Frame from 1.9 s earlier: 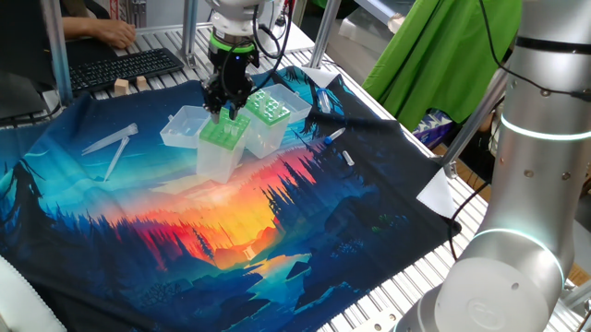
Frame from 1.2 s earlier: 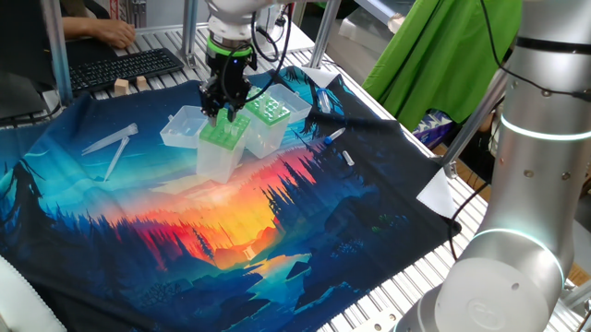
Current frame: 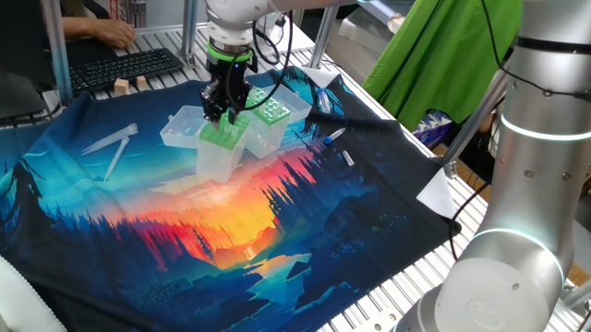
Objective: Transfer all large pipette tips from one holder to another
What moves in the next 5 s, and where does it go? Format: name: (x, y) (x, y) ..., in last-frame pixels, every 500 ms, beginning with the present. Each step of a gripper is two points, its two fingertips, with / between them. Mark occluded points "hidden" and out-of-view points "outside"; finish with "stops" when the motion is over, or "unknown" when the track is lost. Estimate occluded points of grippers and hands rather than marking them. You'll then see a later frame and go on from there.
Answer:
large clear pipette tip: (223, 145) (223, 145) (223, 145) (223, 145) (223, 145) (223, 145) (224, 138) (227, 126) (233, 113) (239, 97) (248, 84)
gripper: (216, 130)/(229, 125) (220, 130)/(227, 127) (222, 129)/(228, 126) (222, 130)/(229, 127) (222, 130)/(229, 127) (224, 129)/(227, 128) (224, 119)/(228, 118) (228, 107)/(231, 106) (236, 98)/(239, 97) (240, 80)/(245, 80) (255, 63)/(259, 63)

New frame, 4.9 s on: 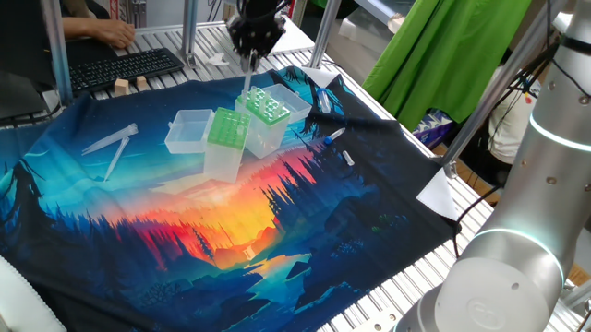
large clear pipette tip: (246, 87) (259, 71) (266, 63) (268, 60) (271, 61) (272, 64) (272, 69) (269, 73) (266, 78) (259, 96) (256, 111)
gripper: (248, 69)/(252, 69) (261, 54)/(265, 54) (269, 45)/(273, 45) (271, 40)/(275, 40) (275, 43)/(278, 43) (274, 46)/(278, 46) (275, 55)/(279, 54) (273, 59)/(277, 59) (268, 63)/(271, 63) (266, 64)/(270, 64) (260, 67)/(273, 67)

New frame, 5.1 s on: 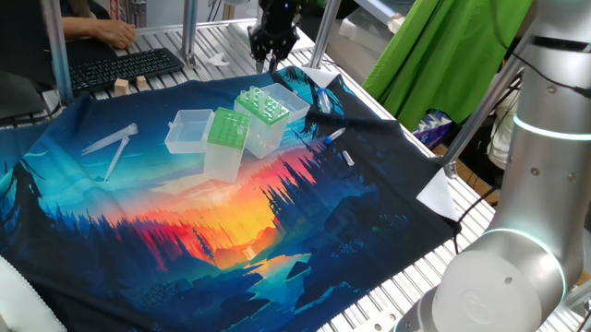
gripper: (259, 73)/(272, 73) (257, 91)/(265, 91) (254, 107)/(262, 107) (246, 114)/(254, 115) (244, 123)/(252, 124) (241, 129)/(249, 130) (236, 129)/(252, 132) (234, 132)/(250, 134) (233, 133)/(249, 135) (236, 134)/(245, 135) (239, 134)/(243, 135)

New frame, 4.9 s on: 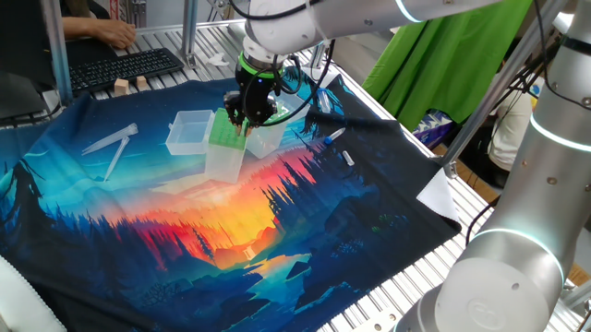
large clear pipette tip: (237, 149) (239, 146) (239, 139) (241, 129) (244, 116) (248, 100) (249, 92) (253, 84) (261, 78) (271, 73) (276, 70)
gripper: (239, 134)/(243, 135) (240, 131)/(244, 132) (241, 122)/(245, 123) (244, 110)/(248, 110) (248, 99)/(252, 99) (249, 87)/(253, 87) (251, 75)/(255, 76) (257, 68)/(261, 68) (268, 57)/(272, 57) (277, 52)/(281, 52) (282, 54)/(286, 54)

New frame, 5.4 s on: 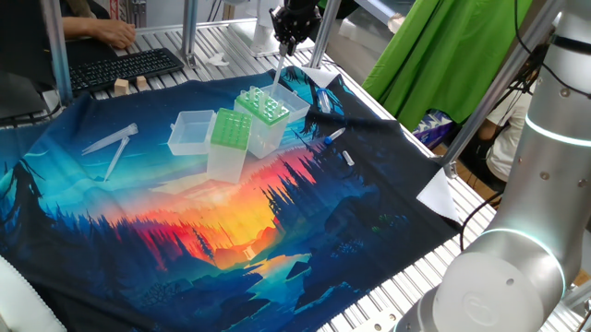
large clear pipette tip: (278, 73) (276, 77) (276, 78) (277, 78) (277, 78) (278, 79) (276, 83) (274, 87) (272, 91) (270, 97) (268, 107)
gripper: (284, 56)/(288, 56) (283, 60)/(286, 60) (281, 63)/(284, 62) (282, 63)/(286, 63) (282, 63)/(286, 63) (283, 64)/(286, 64) (282, 66)/(286, 66) (279, 70)/(283, 70) (277, 72)/(281, 71) (276, 77)/(280, 77) (274, 78)/(279, 78)

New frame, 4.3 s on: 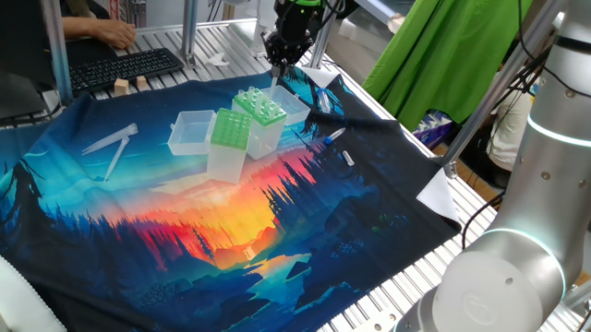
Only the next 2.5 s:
large clear pipette tip: (272, 93) (269, 103) (266, 113) (264, 119) stops
gripper: (276, 76)/(280, 76) (274, 78)/(279, 77) (273, 81)/(279, 81) (262, 85)/(262, 85) (245, 92)/(245, 92) (242, 95)/(242, 95)

